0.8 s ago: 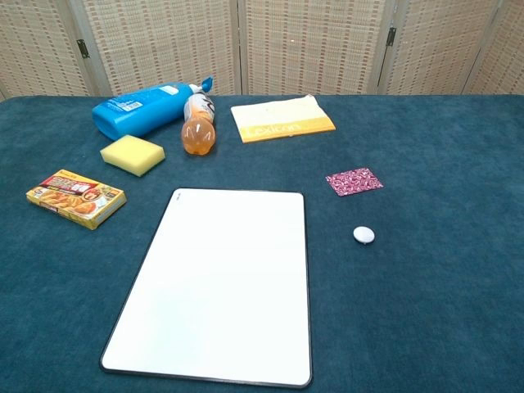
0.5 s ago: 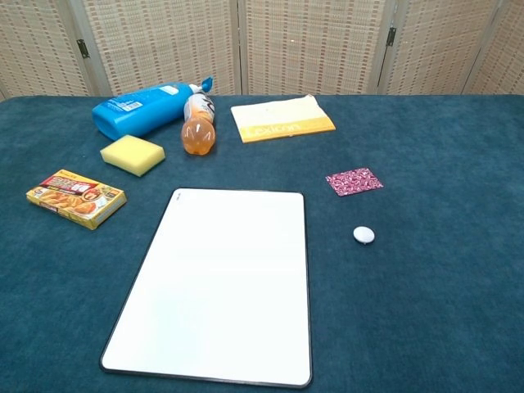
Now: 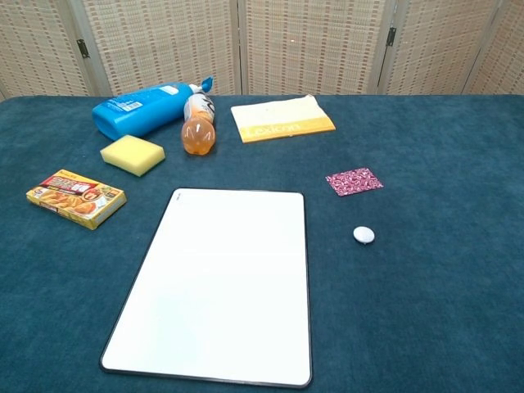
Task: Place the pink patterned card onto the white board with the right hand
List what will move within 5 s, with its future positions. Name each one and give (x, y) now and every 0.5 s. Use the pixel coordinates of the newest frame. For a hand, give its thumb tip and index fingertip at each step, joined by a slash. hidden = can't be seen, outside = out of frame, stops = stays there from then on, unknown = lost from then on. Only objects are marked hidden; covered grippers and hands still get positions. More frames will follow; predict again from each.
pink patterned card: (354, 182) (354, 182) (354, 182) (354, 182) (354, 182) (354, 182) (354, 180) (354, 180) (353, 180) (324, 187) (271, 214)
right robot hand: outside outside (425, 151)/(393, 120) (394, 171)/(367, 144) (365, 188)/(342, 164) (360, 192)/(338, 169) (360, 192)/(339, 170) (362, 191)/(341, 170) (363, 190)/(342, 169) (337, 199)/(312, 176) (287, 225)/(255, 201)

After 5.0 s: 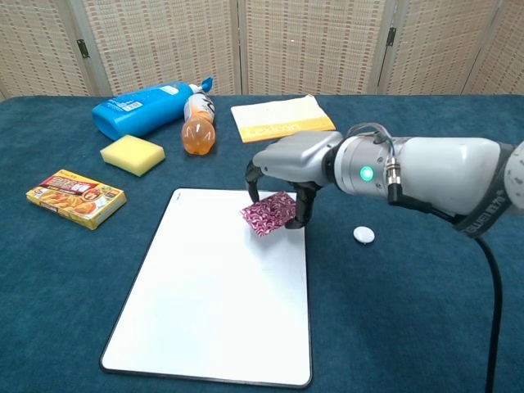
pink patterned card: (271, 214) (259, 236) stops
round white magnet: (363, 235) (363, 235) (363, 235) (363, 235) (363, 235) (363, 235) (363, 234) (326, 226) (269, 224) (260, 230) (260, 230)
right robot hand: (287, 225)/(255, 201) (286, 227)/(230, 173) (372, 226)/(336, 196) (378, 249)/(346, 223) (376, 248)/(349, 227) (372, 246)/(351, 229) (368, 243)/(351, 229) (331, 237)/(315, 221) (274, 235)/(260, 220) (269, 233)/(242, 210) (320, 185)/(280, 142)

